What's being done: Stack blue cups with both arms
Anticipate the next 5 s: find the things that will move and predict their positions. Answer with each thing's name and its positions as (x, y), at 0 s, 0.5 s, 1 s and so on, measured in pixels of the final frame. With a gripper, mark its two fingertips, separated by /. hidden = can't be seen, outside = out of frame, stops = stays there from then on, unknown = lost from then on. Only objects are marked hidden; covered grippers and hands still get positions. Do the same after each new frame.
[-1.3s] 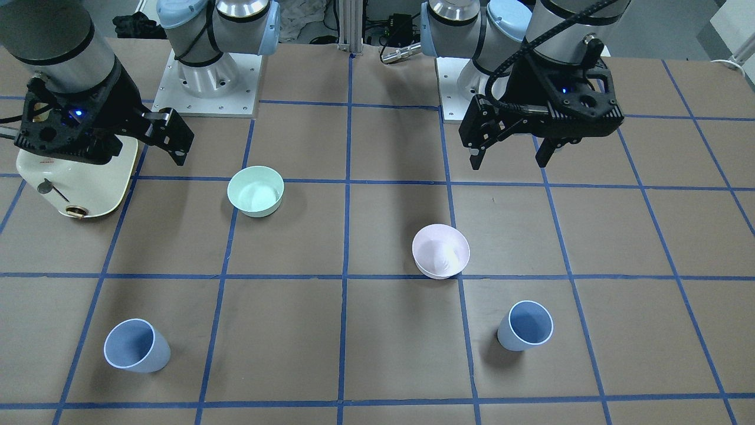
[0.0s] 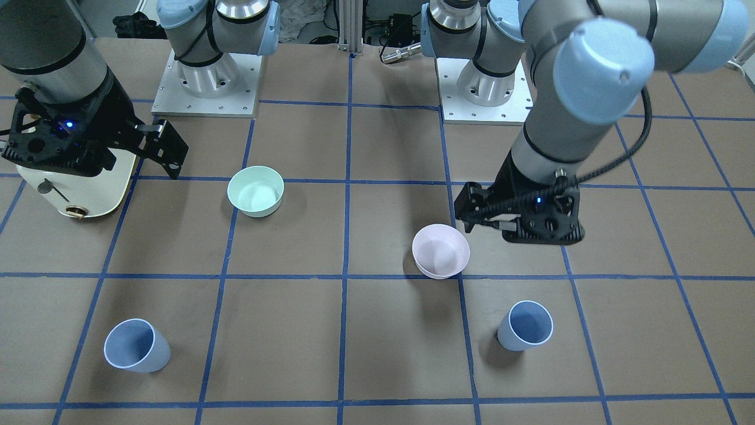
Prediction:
blue cup: (525, 326) (525, 326) (525, 326) hidden (427, 295) (364, 250) (347, 239) stops
blue cup: (137, 346) (137, 346) (137, 346) (137, 346) (137, 346) (137, 346) (133, 343) (192, 299) (276, 253) (327, 228) (340, 218)
robot's left gripper: (523, 228)/(469, 226) (530, 308)/(482, 304) (516, 320)/(491, 318) (492, 325)/(490, 325) (379, 282)/(377, 282) (333, 240)/(330, 240) (352, 241)/(324, 240) (449, 220)/(395, 220) (510, 149)/(451, 148) (526, 158)/(468, 159) (524, 149)/(466, 150)
robot's right gripper: (176, 176)/(116, 168) (146, 249)/(85, 240) (118, 321)/(58, 315) (124, 343)/(69, 339) (133, 347)/(84, 343) (122, 346)/(106, 345) (111, 341)/(109, 341) (148, 296)/(145, 295) (255, 246)/(253, 246) (319, 211)/(317, 211) (329, 202)/(327, 202)

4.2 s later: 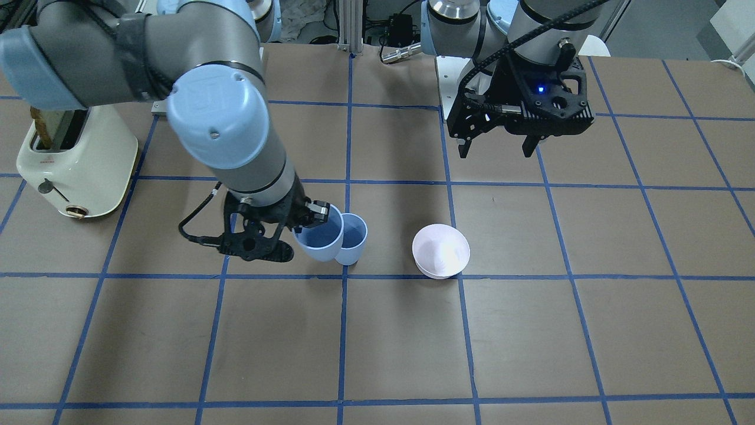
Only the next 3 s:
blue cup: (320, 234) (332, 224) (345, 213) (349, 215) (347, 221) stops
robot's right gripper: (295, 227)/(293, 227) (326, 205)/(323, 205) (329, 203)/(327, 203) (329, 207)/(326, 207) (335, 215)/(293, 209) (260, 234)/(203, 223) (202, 202)/(140, 196)

